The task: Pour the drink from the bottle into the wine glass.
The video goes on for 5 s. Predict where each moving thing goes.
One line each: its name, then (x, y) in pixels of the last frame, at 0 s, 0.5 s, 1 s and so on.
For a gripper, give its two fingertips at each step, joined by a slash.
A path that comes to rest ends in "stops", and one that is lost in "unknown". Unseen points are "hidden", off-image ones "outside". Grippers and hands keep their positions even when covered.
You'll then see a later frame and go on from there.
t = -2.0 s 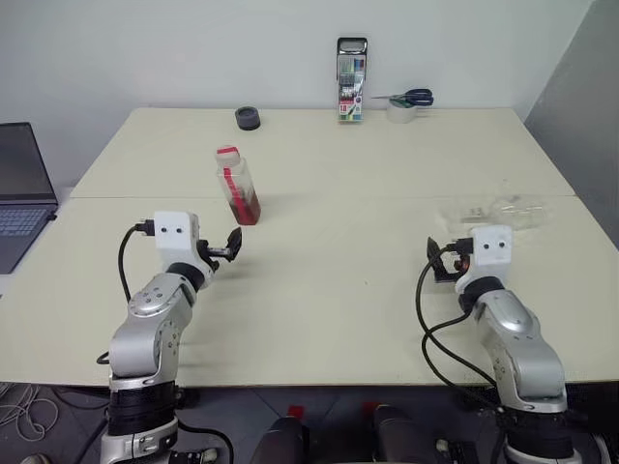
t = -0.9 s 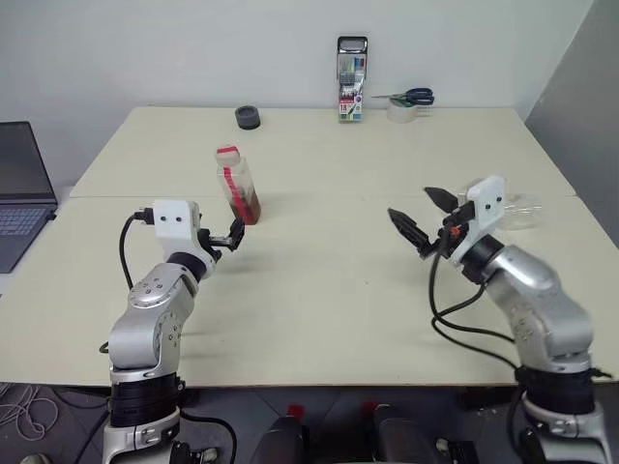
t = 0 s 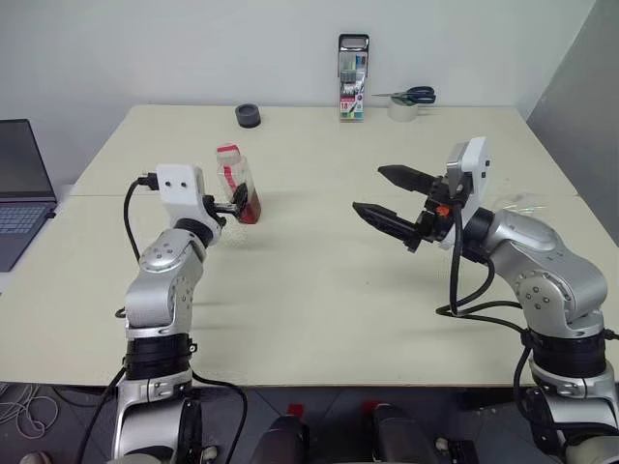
clear plastic bottle with amber drink: (239, 188) (239, 188) (239, 188) (239, 188) (241, 186) (247, 182) (296, 187) (335, 199) (367, 208) (360, 205) (354, 203)
white bottle cap with red stripe: (227, 155) (227, 155) (227, 155) (227, 155) (231, 153) (236, 148) (292, 151) (336, 162) (371, 170) (364, 163) (356, 156)
left gripper: (189, 181)/(245, 183) (198, 176)/(252, 179) (204, 170)/(257, 172) (210, 163)/(261, 166) (221, 163)/(254, 165) (226, 159)/(258, 161) (287, 164)/(310, 175) (338, 176)/(350, 194) (379, 186)/(382, 210) (375, 182)/(379, 208) (372, 178)/(377, 206)
right gripper: (352, 203)/(377, 169) (354, 201)/(380, 168) (353, 202)/(381, 170) (355, 200)/(384, 169) (355, 198)/(384, 167) (355, 197)/(384, 165) (353, 191)/(382, 158) (349, 187)/(379, 154) (347, 186)/(378, 153) (345, 175)/(366, 145) (343, 164)/(353, 137)

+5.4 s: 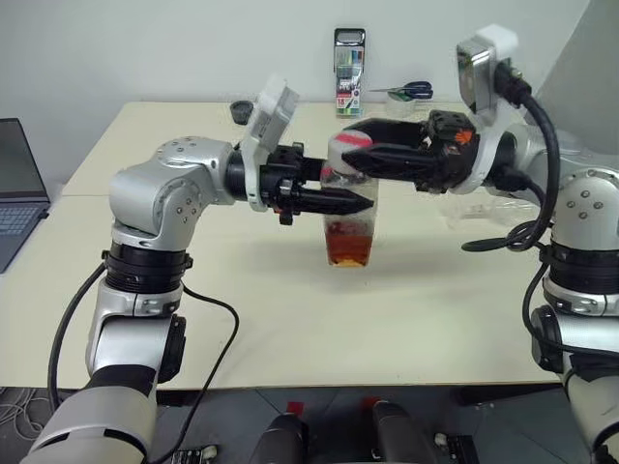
clear plastic bottle with amber drink: (349, 201) (358, 218) (356, 218) (358, 213) (361, 208) (365, 202) stops
white bottle cap with red stripe: (350, 151) (360, 173) (358, 176) (361, 171) (364, 164) (368, 157) (365, 155) stops
left gripper: (368, 175)/(374, 204) (375, 192)/(378, 221) (374, 191)/(377, 218) (378, 186)/(383, 213) (381, 181)/(386, 208) (385, 175)/(390, 203) stops
right gripper: (341, 156)/(343, 130) (344, 189)/(364, 152) (339, 186)/(368, 150) (346, 179)/(362, 151) (363, 183)/(373, 146) (381, 188)/(385, 141) (351, 154)/(386, 117) (333, 163)/(371, 124) (342, 160)/(365, 135) (352, 160)/(359, 131) (368, 169)/(375, 126)

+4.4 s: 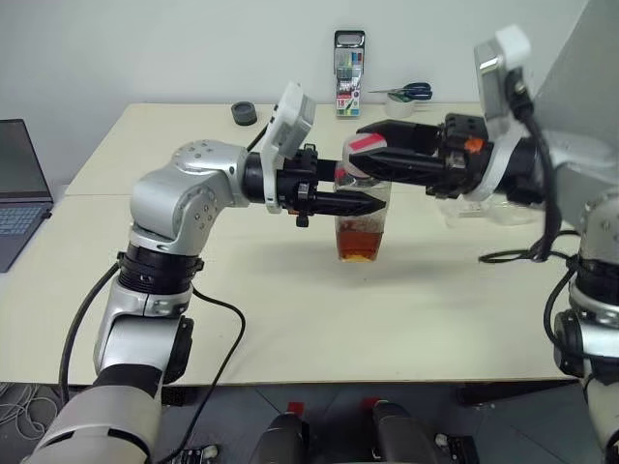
right gripper: (348, 158)/(356, 131) (365, 167)/(372, 127) (352, 172)/(374, 125) (338, 160)/(370, 116) (347, 159)/(378, 115) (361, 162)/(390, 117) (359, 173)/(385, 129) (341, 165)/(369, 124) (340, 156)/(370, 117) (348, 158)/(378, 118) (344, 160)/(371, 119)

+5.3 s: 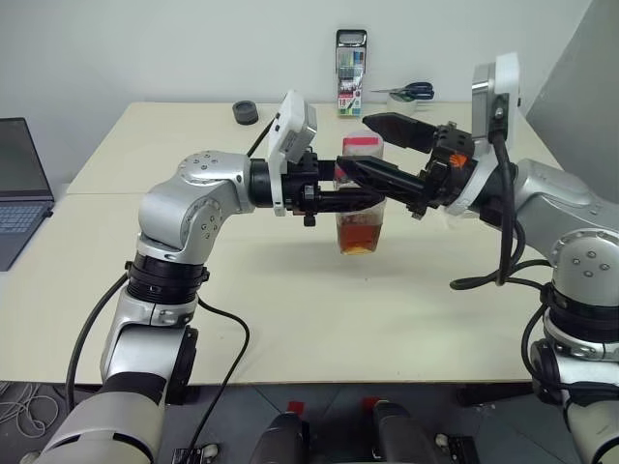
clear plastic bottle with amber drink: (360, 195) (361, 192) (361, 192) (359, 197) (358, 200) (357, 197) (294, 175) (228, 174) (208, 187) (208, 190) (208, 192)
white bottle cap with red stripe: (363, 149) (364, 143) (392, 114) (440, 126) (462, 244) (464, 259) stops
left gripper: (380, 170)/(385, 197) (381, 166)/(386, 193) (381, 166)/(386, 193) (379, 171)/(383, 198) (379, 175)/(383, 202) (378, 171)/(382, 199) (294, 154)/(316, 167) (210, 155)/(243, 157) (183, 174)/(221, 175) (175, 193)/(222, 196) (186, 214)/(236, 222)
right gripper: (336, 160)/(362, 119) (339, 144)/(355, 118) (369, 114)/(383, 92) (419, 122)/(438, 107) (444, 232)/(472, 228) (444, 233)/(488, 231) (388, 218)/(424, 191) (335, 207)/(359, 165) (322, 198)/(347, 158) (320, 193)/(348, 154) (335, 198)/(364, 164)

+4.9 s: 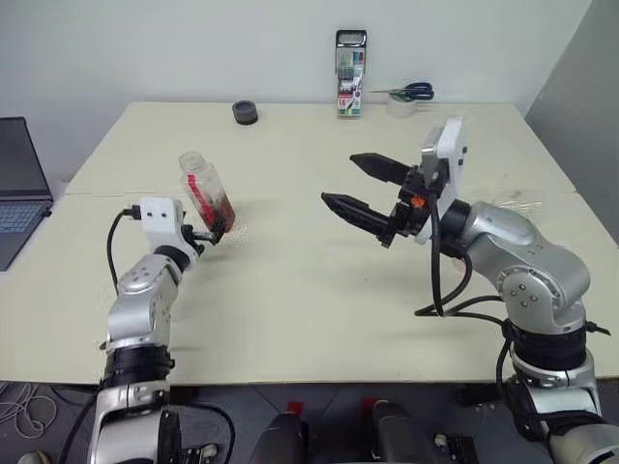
clear plastic bottle with amber drink: (207, 192) (214, 191) (202, 196) (196, 198) (192, 199) (192, 199) (194, 199) (189, 202) (176, 206) (189, 201) (189, 201)
white bottle cap with red stripe: (466, 256) hidden (458, 256) (456, 255) (453, 255) (453, 255) (453, 255) hidden hidden (446, 255) (446, 255)
clear wine glass: (496, 208) (500, 211) (490, 207) (484, 205) (482, 204) (476, 189) (456, 177) (424, 191) (382, 190) (311, 193) (312, 197)
left gripper: (169, 212)/(223, 215) (255, 224)/(284, 252) (291, 217)/(313, 252) (310, 217)/(328, 254) (312, 217)/(329, 255) (305, 219)/(323, 257) (295, 229)/(315, 264) (279, 229)/(306, 261) (254, 234)/(287, 260) (212, 261)/(254, 278) (207, 250)/(250, 269)
right gripper: (321, 194)/(349, 157) (392, 211)/(426, 194) (446, 203)/(460, 217) (468, 188)/(473, 217) (462, 186)/(466, 210) (450, 193)/(457, 202) (435, 197)/(444, 201) (415, 210)/(424, 210) (376, 210)/(384, 209) (309, 212)/(318, 209) (301, 233)/(338, 215)

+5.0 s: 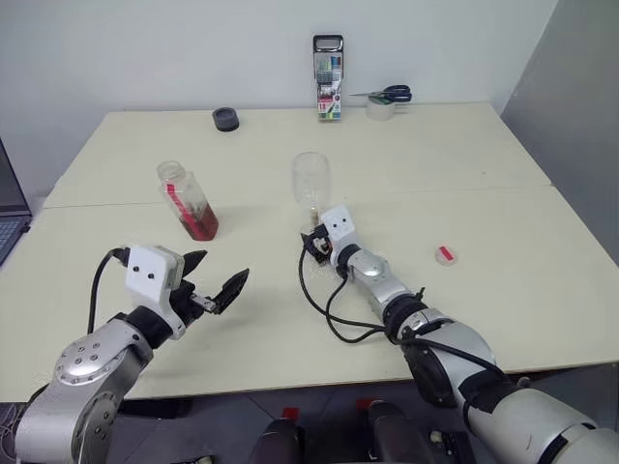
clear plastic bottle with amber drink: (189, 201) (192, 200) (197, 198) (198, 197) (198, 197) (198, 197) (207, 177) (237, 136) (259, 122) (262, 121) (265, 121)
white bottle cap with red stripe: (446, 255) hidden hidden hidden hidden hidden (458, 259) stops
left gripper: (207, 250)/(250, 269) (177, 236)/(226, 248) (142, 224)/(198, 227) (148, 210)/(206, 214) (160, 197)/(216, 204) (172, 186)/(221, 191) (194, 167)/(226, 173) (227, 124)/(254, 139) (253, 107)/(270, 132) (262, 105)/(270, 133) (268, 103)/(270, 133)
right gripper: (301, 233)/(338, 215) (314, 239)/(346, 210) (332, 245)/(353, 202) (340, 238)/(361, 195) (343, 235)/(365, 194) (348, 227)/(373, 188) (352, 213)/(380, 174) (352, 189)/(387, 150) (351, 181)/(388, 145) (352, 183)/(389, 148) (351, 184)/(389, 150)

